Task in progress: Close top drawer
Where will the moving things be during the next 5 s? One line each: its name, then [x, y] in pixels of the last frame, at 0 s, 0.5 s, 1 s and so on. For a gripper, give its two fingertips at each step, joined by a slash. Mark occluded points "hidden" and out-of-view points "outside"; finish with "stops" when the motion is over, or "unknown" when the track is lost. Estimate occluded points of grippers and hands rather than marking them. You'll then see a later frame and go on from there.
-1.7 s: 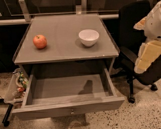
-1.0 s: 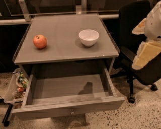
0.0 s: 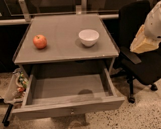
white gripper with yellow fingers: [131, 48]/[132, 51] [132, 58]/[133, 61] [133, 68]/[134, 71] [133, 84]/[134, 87] [131, 96]/[132, 100] [126, 103]/[127, 106] [118, 107]/[119, 110] [111, 110]/[111, 112] [106, 109]/[107, 112] [106, 108]/[107, 111] [106, 108]/[106, 110]

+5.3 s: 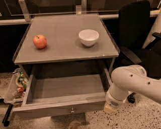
gray wooden top drawer: [69, 88] [69, 86] [69, 81] [69, 81] [69, 81] [69, 81] [69, 81] [68, 80] [68, 80] stops
white gripper with yellow fingers: [106, 107]/[106, 111] [108, 100]/[106, 119] [110, 94]/[106, 123] [108, 98]/[106, 118] [106, 102]/[106, 112] [104, 103]/[105, 106] [102, 99]/[103, 102] [101, 96]/[102, 99] [100, 95]/[101, 98] [101, 94]/[100, 100] [102, 92]/[99, 105]

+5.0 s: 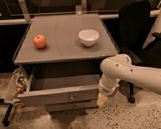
gray wooden top drawer: [68, 79] [68, 76] [68, 75] [68, 75] [68, 75] [68, 74] [68, 73] [68, 72] [68, 71] [68, 71] [68, 70]
white gripper with yellow fingers: [102, 92]/[99, 105] [103, 87]/[98, 109] [103, 89]/[99, 106] [101, 93]/[100, 100] [100, 93]/[100, 96] [100, 91]/[100, 93] [100, 87]/[100, 90] [99, 85]/[99, 88] [98, 84]/[99, 86] [98, 84]/[99, 86] [100, 80]/[97, 92]

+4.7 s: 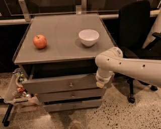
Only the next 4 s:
gray wooden top drawer: [68, 71] [68, 69] [68, 68] stops
white gripper with yellow fingers: [98, 83]/[99, 86] [100, 78]/[96, 95] [100, 79]/[96, 95] [100, 81]/[98, 91] [99, 84]/[99, 87] [98, 79]/[98, 82] [97, 76]/[97, 78] [96, 75]/[97, 77] [96, 75]/[97, 77]

